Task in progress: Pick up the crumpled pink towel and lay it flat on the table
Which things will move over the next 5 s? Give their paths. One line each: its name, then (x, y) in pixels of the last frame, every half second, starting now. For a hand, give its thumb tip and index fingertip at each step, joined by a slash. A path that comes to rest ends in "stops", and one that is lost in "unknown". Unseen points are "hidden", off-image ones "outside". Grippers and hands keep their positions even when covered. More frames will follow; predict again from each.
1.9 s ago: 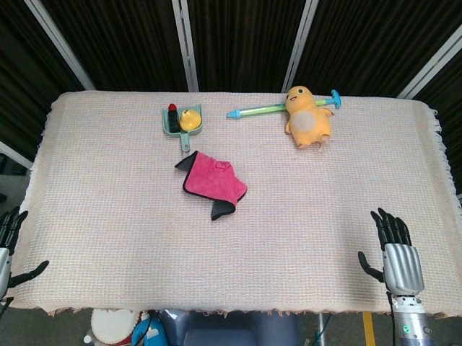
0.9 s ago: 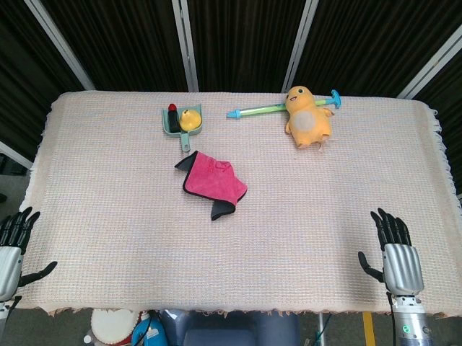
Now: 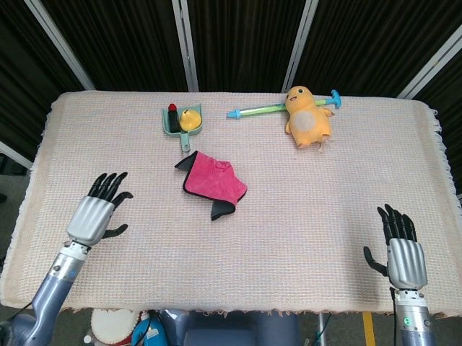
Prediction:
pink towel with black backing: (213, 182) (213, 182) (213, 182) (213, 182) (213, 182) (214, 182) (215, 181) (217, 181) (218, 176) (226, 167) (244, 165)
left robot hand: (127, 226)/(133, 197) (167, 204)/(173, 182) (180, 201)/(186, 182) (190, 198)/(196, 183) (191, 195)/(194, 185) (187, 190)/(189, 185) (189, 184)/(191, 179) (204, 164)/(206, 161) (223, 152)/(226, 149) (243, 143)/(246, 140) (257, 133)/(259, 129)
right robot hand: (365, 247)/(378, 208) (370, 243)/(385, 204) (374, 241)/(391, 203) (378, 239)/(395, 201) (379, 239)/(396, 201) (376, 240)/(393, 202) (373, 241)/(389, 203) (364, 238)/(380, 200) (358, 230)/(374, 192) (350, 222)/(365, 184) (340, 212)/(351, 177)

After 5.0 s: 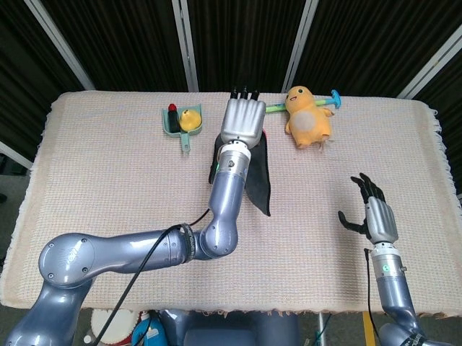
pink towel with black backing: (244, 165) (243, 166) (240, 167) (240, 167) (239, 167) (238, 167) (236, 166) (233, 163) (231, 157) (234, 152) (234, 149)
left robot hand: (257, 133)/(259, 129) (258, 134)/(260, 130) (255, 135)/(257, 131) (255, 136)/(257, 132) (255, 136)/(257, 133) (256, 138)/(258, 134) (254, 137)/(256, 134) (245, 129)/(247, 126) (241, 120)/(243, 116) (247, 114)/(249, 111) (244, 109)/(246, 105)
right robot hand: (340, 212)/(351, 177) (313, 210)/(316, 183) (289, 225)/(292, 196) (275, 225)/(285, 187) (257, 224)/(268, 187) (244, 221)/(256, 185) (244, 214)/(256, 178) (251, 206)/(263, 171) (256, 201)/(268, 166) (261, 195)/(274, 160) (265, 193)/(278, 158)

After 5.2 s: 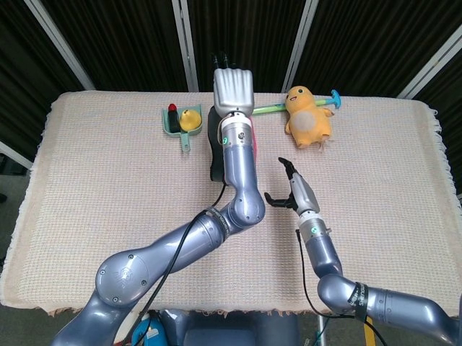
pink towel with black backing: (233, 149) (241, 151) (252, 155) (252, 156) (255, 158) (261, 161) (271, 165) (269, 166) (269, 164) (265, 161) (263, 160)
left robot hand: (243, 108)/(245, 105) (254, 112)/(256, 108) (273, 120)/(275, 116) (272, 124)/(275, 120) (265, 129)/(267, 126) (279, 133)/(281, 129) (299, 135)/(301, 131) (299, 138)/(302, 134) (295, 136)/(297, 133) (282, 129)/(284, 125) (280, 128)/(282, 124)
right robot hand: (266, 193)/(279, 158) (260, 196)/(272, 161) (266, 199)/(275, 163) (271, 202)/(278, 168) (274, 202)/(285, 165) (271, 206)/(280, 169) (265, 202)/(275, 169) (250, 202)/(263, 174) (257, 195)/(269, 167) (269, 192)/(276, 170) (275, 189)/(279, 174)

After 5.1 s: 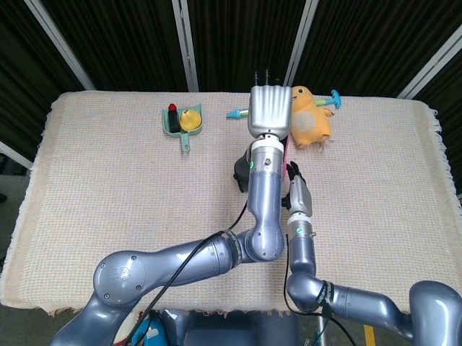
pink towel with black backing: (263, 160) (264, 164) (263, 159) (262, 159) (264, 162) (269, 164) (271, 161) (268, 156) (266, 152) (267, 151) (269, 163)
left robot hand: (279, 128)/(282, 124) (275, 126)/(277, 123) (269, 121)/(271, 117) (261, 119)/(262, 115) (247, 119)/(248, 114) (235, 124)/(237, 119) (221, 131)/(220, 126) (209, 137)/(207, 132) (209, 139)/(208, 134) (217, 142)/(215, 137) (216, 157)/(215, 152)
right robot hand: (276, 189)/(279, 174) (277, 189)/(280, 183) (284, 185)/(288, 181) (289, 185)/(293, 180) (297, 184)/(300, 179) (302, 181)/(305, 175) (304, 167)/(307, 161) (301, 155)/(305, 150) (299, 146)/(302, 141) (301, 143)/(304, 138) (305, 161)/(308, 156)

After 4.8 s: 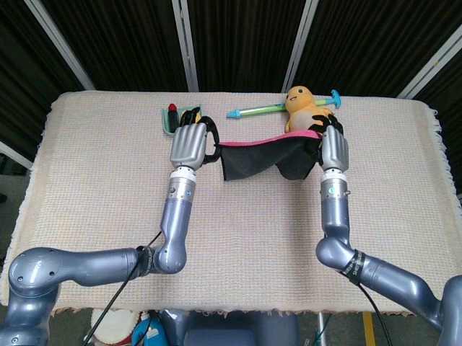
pink towel with black backing: (270, 155) (267, 174) (261, 188) (257, 197) (254, 205) (252, 211) (248, 215) (246, 224) stops
left robot hand: (219, 148)/(217, 143) (211, 172)/(210, 168) (204, 196)/(202, 192) (200, 214)/(199, 209) (195, 227)/(193, 223) (192, 238)/(191, 234) (190, 245)/(188, 239) (186, 258)/(188, 240) (181, 260)/(189, 217) (174, 251)/(180, 209) (165, 218)/(181, 198)
right robot hand: (305, 148)/(308, 143) (306, 176)/(309, 171) (306, 198)/(309, 193) (302, 215)/(305, 210) (296, 229)/(299, 224) (292, 238)/(295, 232) (291, 243)/(295, 236) (289, 251)/(292, 245) (292, 249)/(296, 210) (306, 238)/(312, 200) (310, 233)/(315, 195)

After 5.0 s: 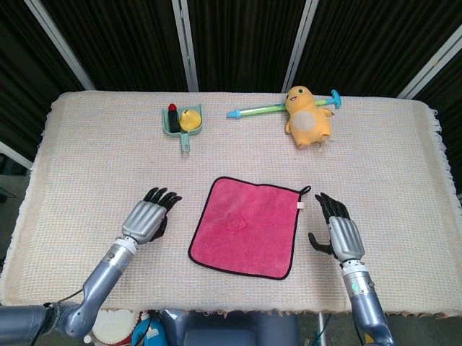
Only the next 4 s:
left robot hand: (165, 218)/(181, 198) (189, 206)/(203, 183) (208, 208)/(224, 187) (210, 211)/(225, 192) (202, 208)/(217, 188) (206, 208)/(219, 182) (153, 229)/(156, 194) (100, 249)/(92, 207) (47, 269)/(29, 219)
right robot hand: (310, 233)/(315, 195) (313, 221)/(319, 185) (315, 218)/(322, 181) (315, 219)/(322, 182) (312, 221)/(319, 183) (313, 222)/(320, 184) (332, 232)/(340, 193) (351, 241)/(359, 202) (370, 251)/(378, 210)

